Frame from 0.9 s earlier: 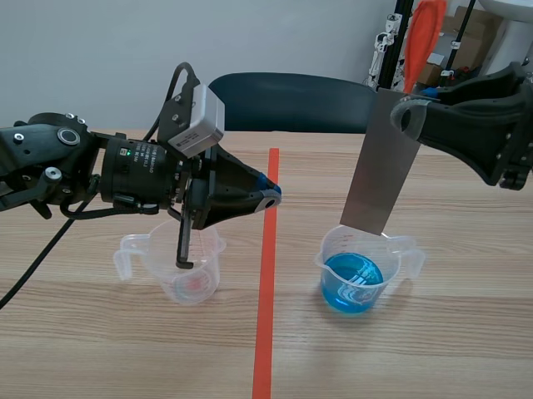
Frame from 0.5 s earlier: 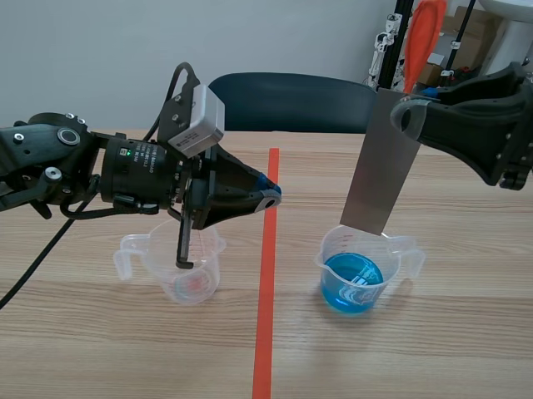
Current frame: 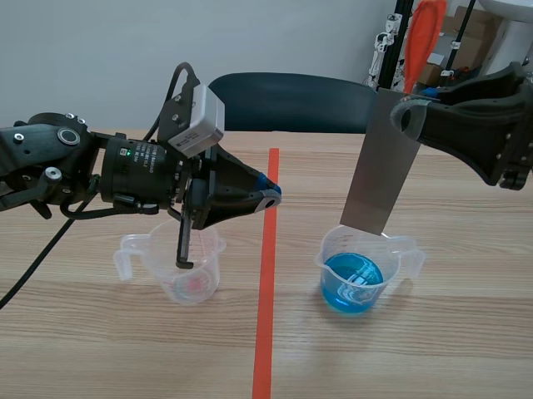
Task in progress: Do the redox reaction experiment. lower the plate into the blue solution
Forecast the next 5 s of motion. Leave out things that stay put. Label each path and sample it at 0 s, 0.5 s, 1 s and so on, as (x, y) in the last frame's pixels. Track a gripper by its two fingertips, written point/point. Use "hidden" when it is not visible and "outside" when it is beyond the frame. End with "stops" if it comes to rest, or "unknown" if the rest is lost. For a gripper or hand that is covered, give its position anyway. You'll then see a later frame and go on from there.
metal plate with red clip: (390, 137) (390, 139) (390, 142) (390, 147) (384, 161) (375, 178) (368, 194) (359, 211) (356, 224) (364, 234) (356, 242)
robot's left gripper: (275, 199)/(275, 199) (275, 199)/(275, 199) (236, 200)/(236, 200) (125, 246)/(125, 246) (40, 319)/(40, 319) outside outside outside (60, 359)/outside (68, 365)/outside (68, 365)/outside
robot's right gripper: (407, 107)/(407, 107) (406, 111)/(406, 110) (406, 112)/(406, 111) (404, 117)/(405, 116) (397, 132)/(397, 131) (389, 151)/(390, 150) (378, 165)/(378, 165) (364, 180)/(364, 180) (363, 199)/(363, 198) (371, 213)/(371, 213) (362, 224)/(362, 224)

